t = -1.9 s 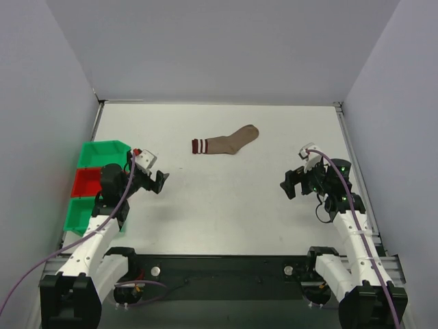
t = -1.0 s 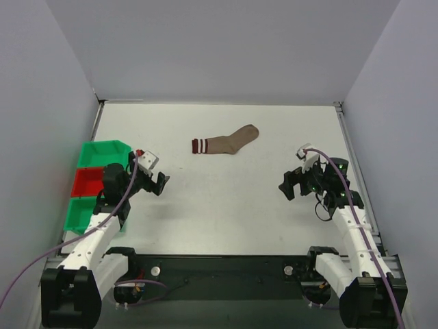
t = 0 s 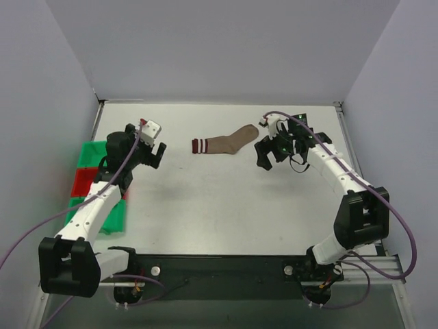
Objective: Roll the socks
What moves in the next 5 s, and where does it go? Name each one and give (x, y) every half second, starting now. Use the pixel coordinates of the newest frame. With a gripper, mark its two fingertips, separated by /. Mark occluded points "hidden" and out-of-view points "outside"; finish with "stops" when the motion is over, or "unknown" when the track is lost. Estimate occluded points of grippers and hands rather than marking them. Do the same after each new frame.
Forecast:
brown sock with striped cuff: (228, 142) (228, 142) (228, 142) (228, 142) (228, 142) (228, 142) (228, 142) (228, 142) (228, 142) (227, 147) (234, 156)
green plastic bin: (104, 155) (104, 155) (105, 155) (108, 153) (121, 144) (144, 125) (148, 120) stops
red plastic bin: (100, 182) (100, 182) (100, 182) (102, 180) (114, 169) (136, 147) (140, 142) stops
green plastic bin: (95, 215) (95, 215) (95, 215) (96, 212) (105, 200) (126, 175) (130, 170) stops
robot's left gripper: (142, 140)/(163, 152) (106, 145)/(130, 148) (110, 146)/(132, 148) (118, 149)/(138, 151) (144, 140)/(161, 145) (164, 122)/(181, 128) (174, 117)/(189, 124) (196, 130)/(209, 143) (189, 128)/(201, 141) (190, 139)/(200, 152) (206, 153)/(214, 168)
robot's right gripper: (258, 165)/(273, 151) (252, 154)/(268, 142) (248, 154)/(264, 144) (246, 150)/(263, 140) (248, 148)/(265, 138) (253, 146)/(270, 137) (253, 147)/(271, 139) (253, 149)/(271, 140) (257, 153)/(275, 144) (260, 155)/(278, 146) (263, 155)/(281, 144)

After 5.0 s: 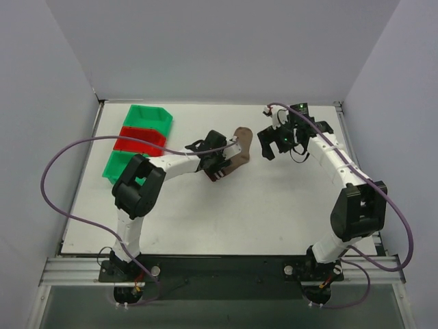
brown sock with striped cuff: (234, 156) (242, 174) (244, 177) (244, 177) (244, 174) (242, 165) (240, 158) stops
robot's left gripper: (206, 153)/(214, 168) (221, 176)/(226, 192) (218, 165)/(227, 182) (186, 151)/(201, 165) (179, 152)/(195, 167) (174, 154)/(191, 169) (184, 155)/(197, 173) (213, 169)/(217, 188) (224, 180)/(224, 195) (232, 183)/(232, 186) (234, 186)/(234, 186)
robot's right gripper: (263, 155)/(281, 144) (273, 150)/(292, 139) (270, 158)/(289, 148) (255, 158)/(272, 146) (247, 155)/(263, 142) (240, 140)/(254, 125) (244, 146)/(259, 130) (275, 178)/(291, 163) (277, 179)/(292, 165) (277, 178)/(292, 164) (283, 175)/(299, 161)

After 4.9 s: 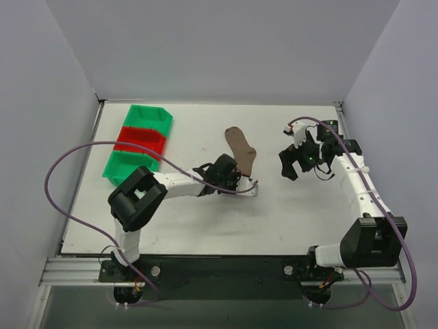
robot's left gripper: (234, 185)/(234, 185) (238, 188)/(238, 188) (241, 186)/(241, 186) (242, 186)/(242, 186) (241, 186)/(241, 186) (238, 182)/(239, 185) (223, 172)/(229, 179) (198, 156)/(206, 163) (196, 160)/(202, 167) (210, 165)/(215, 174) (227, 179)/(229, 188)
robot's right gripper: (282, 175)/(298, 161) (286, 198)/(298, 179) (274, 214)/(279, 192) (255, 193)/(257, 179) (249, 186)/(250, 182) (248, 184)/(248, 184) (244, 184)/(244, 184) (246, 184)/(246, 183) (249, 179)/(249, 178) (246, 177)/(246, 177) (245, 181)/(245, 181)

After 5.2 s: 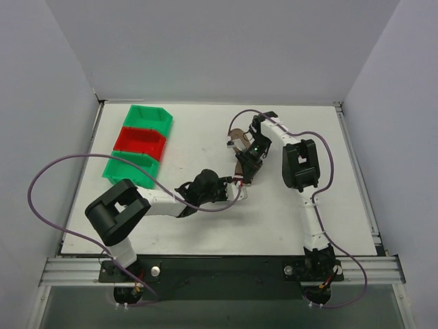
brown sock with striped cuff: (244, 155) (245, 158) (245, 158) (245, 158) (245, 158) (245, 159) (246, 160) (246, 161) (246, 162) (246, 164) (243, 164)
robot's left gripper: (228, 181)/(229, 190) (233, 184)/(234, 193) (237, 186)/(238, 192) (241, 188)/(241, 188) (239, 191)/(239, 192) (235, 184)/(235, 193) (238, 185)/(238, 194) (240, 187)/(240, 187) (240, 189)/(240, 189) (241, 193)/(241, 193) (240, 193)/(240, 193)
robot's right gripper: (245, 183)/(245, 183) (245, 187)/(245, 187) (245, 188)/(245, 188) (245, 188)/(246, 188) (247, 187)/(247, 187) (247, 187)/(247, 187) (245, 189)/(246, 189) (245, 190)/(245, 190) (246, 189)/(247, 189) (249, 183)/(253, 181) (248, 169)/(253, 165)

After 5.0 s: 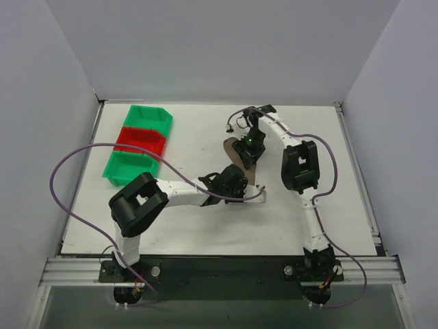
brown sock with striped cuff: (243, 164) (233, 165) (233, 167) (237, 165) (237, 164) (237, 164) (237, 164) (236, 164) (233, 164) (232, 163) (230, 160)
robot's left gripper: (240, 193)/(240, 193) (236, 195)/(236, 195) (236, 194)/(236, 194) (242, 192)/(242, 192) (243, 192)/(243, 192) (244, 192)/(244, 192) (244, 192)/(244, 192) (242, 191)/(243, 192) (227, 184)/(232, 193) (192, 163)/(200, 173) (193, 169)/(200, 181)
robot's right gripper: (246, 169)/(251, 164) (235, 168)/(244, 160) (255, 142)/(271, 133) (278, 166)/(293, 157) (283, 196)/(293, 181) (261, 206)/(263, 194) (249, 193)/(249, 188) (248, 190)/(248, 190) (244, 190)/(244, 189) (244, 187)/(244, 186) (243, 181)/(243, 181)

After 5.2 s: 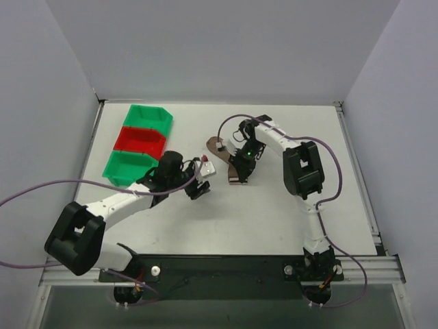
brown sock with striped cuff: (229, 158) (232, 164) (233, 166) (234, 167) (236, 167) (238, 167) (239, 167) (242, 166) (245, 164) (247, 164) (249, 165)
robot's left gripper: (204, 176)/(210, 190) (225, 187)/(227, 203) (232, 182)/(232, 196) (234, 190)/(234, 190) (235, 191)/(235, 191) (236, 192)/(236, 192) (239, 193)/(239, 193) (243, 191)/(243, 192) (247, 190)/(248, 190) (253, 189)/(253, 190) (255, 190)/(255, 190)
robot's right gripper: (240, 183)/(240, 182) (239, 189)/(239, 188) (239, 192)/(239, 192) (239, 193)/(239, 192) (240, 193)/(241, 193) (241, 191)/(245, 187) (253, 172)/(263, 165) (270, 170)/(283, 161) (284, 174)/(299, 163) (294, 199)/(306, 184) (281, 215)/(286, 197)

